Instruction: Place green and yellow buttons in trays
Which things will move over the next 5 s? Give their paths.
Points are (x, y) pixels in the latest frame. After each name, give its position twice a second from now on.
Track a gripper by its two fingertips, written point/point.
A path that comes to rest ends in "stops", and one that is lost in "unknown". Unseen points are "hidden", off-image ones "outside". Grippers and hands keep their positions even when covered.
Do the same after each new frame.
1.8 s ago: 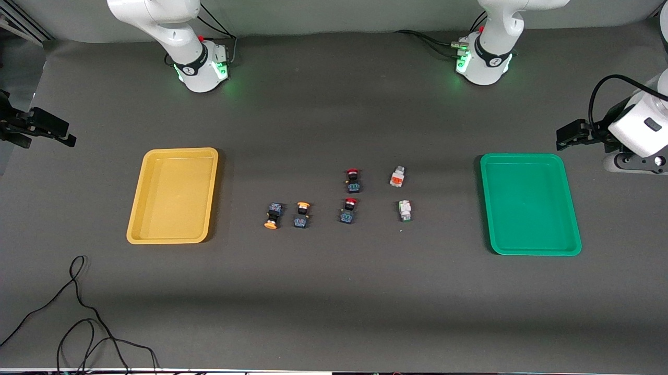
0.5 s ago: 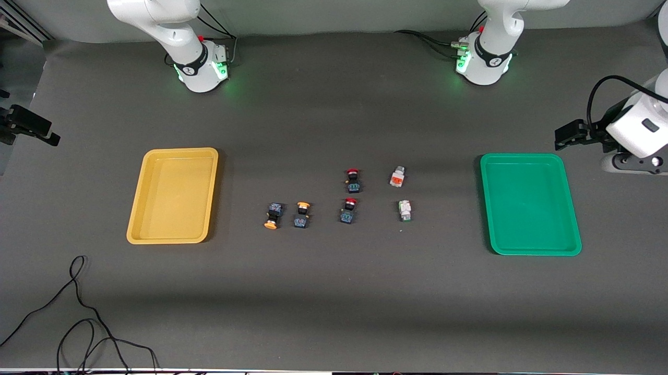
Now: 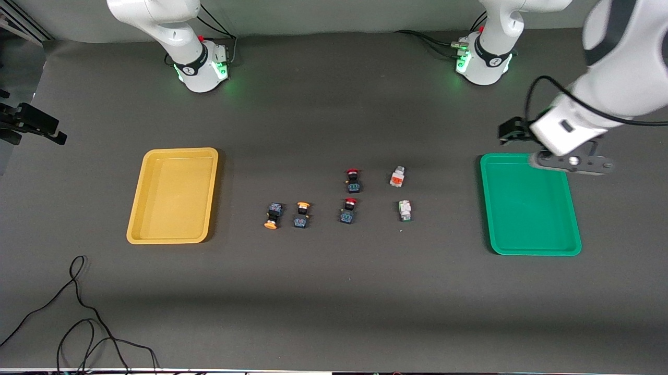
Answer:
white button with orange base: (398, 177) (398, 177) (398, 177) (398, 177) hidden hidden hidden hidden (492, 175) (534, 188) (528, 200)
black button with yellow cap: (273, 216) (273, 216) (273, 216) (273, 216) (273, 216) (273, 216) (273, 216) (273, 216) (275, 216) (276, 217) (252, 213)
robot's left gripper: (504, 142)/(544, 146) (417, 133)/(454, 133) (386, 129)/(420, 130) (388, 151)/(418, 152) (384, 171)/(411, 173) (385, 177)/(407, 179) (389, 182)/(401, 183) (408, 179)/(422, 177) (484, 174)/(499, 172) (538, 188)/(553, 186) (508, 207)/(520, 206)
robot's right gripper: (22, 141)/(64, 141) (34, 141)/(75, 140) (54, 158)/(94, 157) (77, 178)/(114, 176) (141, 200)/(175, 202) (199, 215)/(229, 221) (242, 220)/(270, 225) (250, 220)/(277, 224) (255, 218)/(280, 223) (262, 218)/(280, 221) (268, 220)/(277, 222)

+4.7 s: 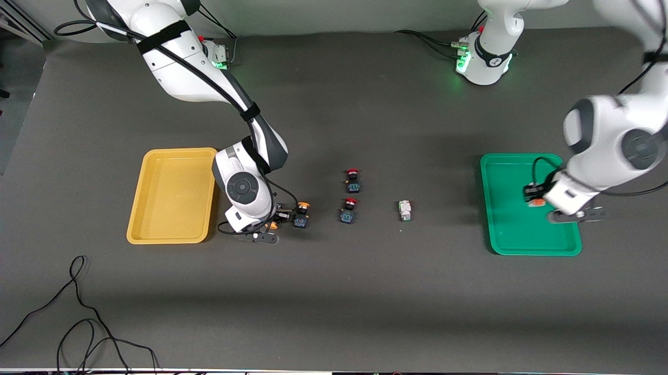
white button with orange base: (535, 198) (522, 202) (508, 205) (508, 205) (508, 205) (508, 205) (508, 205) (508, 205) (508, 205) hidden (508, 205)
white button with green cap: (405, 210) (405, 210) (405, 210) (405, 210) (405, 210) hidden hidden hidden hidden (458, 193) (554, 195)
black button with yellow cap: (277, 217) (230, 209) (183, 202) (173, 203) (187, 203) (190, 203) (190, 203) hidden hidden (190, 203) (190, 203)
robot's left gripper: (526, 199)/(540, 198) (503, 208)/(515, 207) (516, 209)/(547, 208) (523, 199)/(559, 199) (423, 194)/(456, 190) (398, 206)/(428, 202) (394, 209)/(421, 205) (394, 206)/(411, 204) (405, 207)/(415, 205) (455, 190)/(467, 187) (555, 186)/(567, 185)
robot's right gripper: (268, 219)/(277, 221) (257, 221)/(266, 223) (179, 208)/(190, 209) (165, 210)/(174, 209) (186, 208)/(195, 207) (178, 207)/(199, 205) (159, 208)/(187, 207) (205, 217)/(234, 220) (255, 230)/(284, 233) (287, 227)/(314, 230) (289, 219)/(314, 221)

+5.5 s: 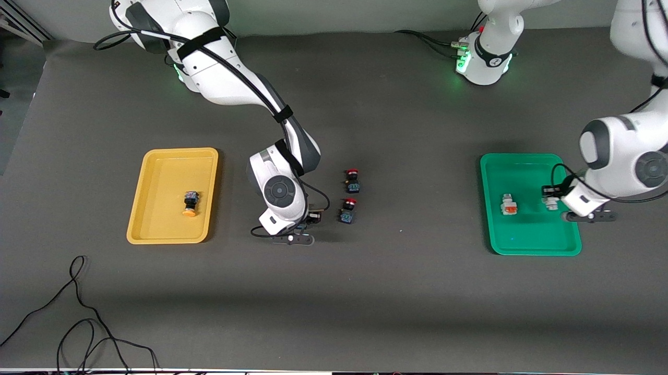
black button with yellow cap: (308, 215) (276, 212) (198, 205) (155, 202) (158, 203) (162, 205) stops
robot's left gripper: (545, 194)/(555, 194) (535, 199)/(551, 199) (557, 201)/(589, 202) (590, 180)/(629, 181) (564, 159)/(606, 162) (556, 150)/(599, 153) (558, 145)/(602, 148) stops
robot's right gripper: (295, 221)/(307, 222) (275, 223)/(288, 224) (185, 210)/(199, 209) (143, 209)/(156, 207) (153, 211)/(165, 210) (157, 209)/(169, 208) (151, 210)/(173, 208) (140, 211)/(167, 210) (103, 187)/(135, 189) (46, 145)/(83, 147) (45, 143)/(82, 146)

